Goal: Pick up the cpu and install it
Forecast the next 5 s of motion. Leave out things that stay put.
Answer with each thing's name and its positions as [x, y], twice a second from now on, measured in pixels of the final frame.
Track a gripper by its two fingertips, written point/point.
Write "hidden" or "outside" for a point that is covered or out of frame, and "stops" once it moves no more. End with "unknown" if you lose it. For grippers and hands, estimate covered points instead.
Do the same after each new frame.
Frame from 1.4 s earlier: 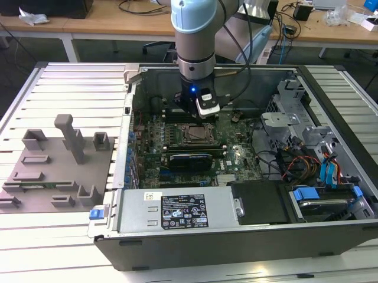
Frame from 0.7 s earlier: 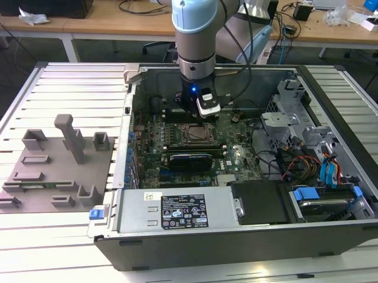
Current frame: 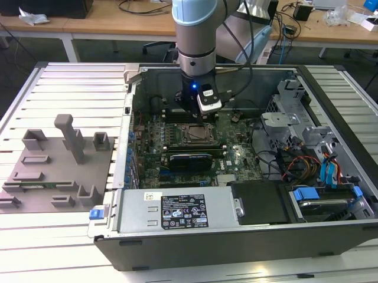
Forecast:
gripper: [201, 124]/[201, 124] [202, 128]/[201, 128] [202, 128]/[202, 128] [199, 128]/[199, 128] [198, 129]/[198, 129] [198, 131]/[198, 131] [199, 129]/[198, 129] stops

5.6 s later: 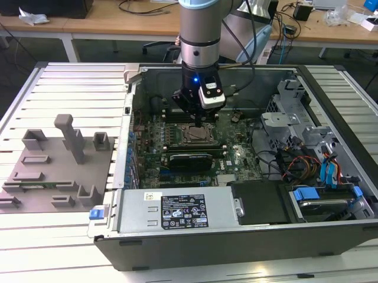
gripper: [199, 126]/[199, 126] [199, 127]/[199, 127] [199, 130]/[199, 130] [200, 131]/[199, 131] [200, 129]/[200, 129] [200, 129]/[200, 129] [200, 128]/[200, 128] [200, 129]/[200, 129] [201, 132]/[201, 132] [201, 135]/[201, 135] [202, 138]/[202, 138]

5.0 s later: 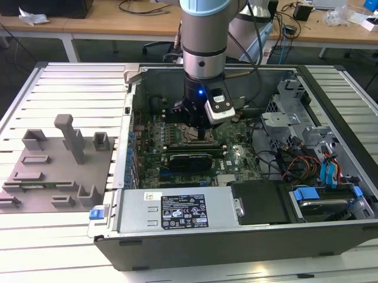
gripper: [202, 138]/[202, 138] [202, 139]/[202, 139] [200, 139]/[200, 139] [197, 140]/[196, 140] [196, 140]/[196, 140] [195, 140]/[195, 140] [195, 140]/[195, 140] [195, 140]/[194, 140] [194, 141]/[193, 141] stops

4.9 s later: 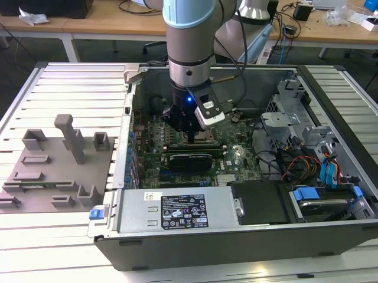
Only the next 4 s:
gripper: [192, 142]/[191, 142] [190, 142]/[189, 142] [189, 142]/[188, 142] [187, 142]/[187, 142] [187, 144]/[186, 144] [187, 144]/[187, 144] [185, 144]/[184, 144] [182, 143]/[181, 143] [181, 144]/[181, 144]

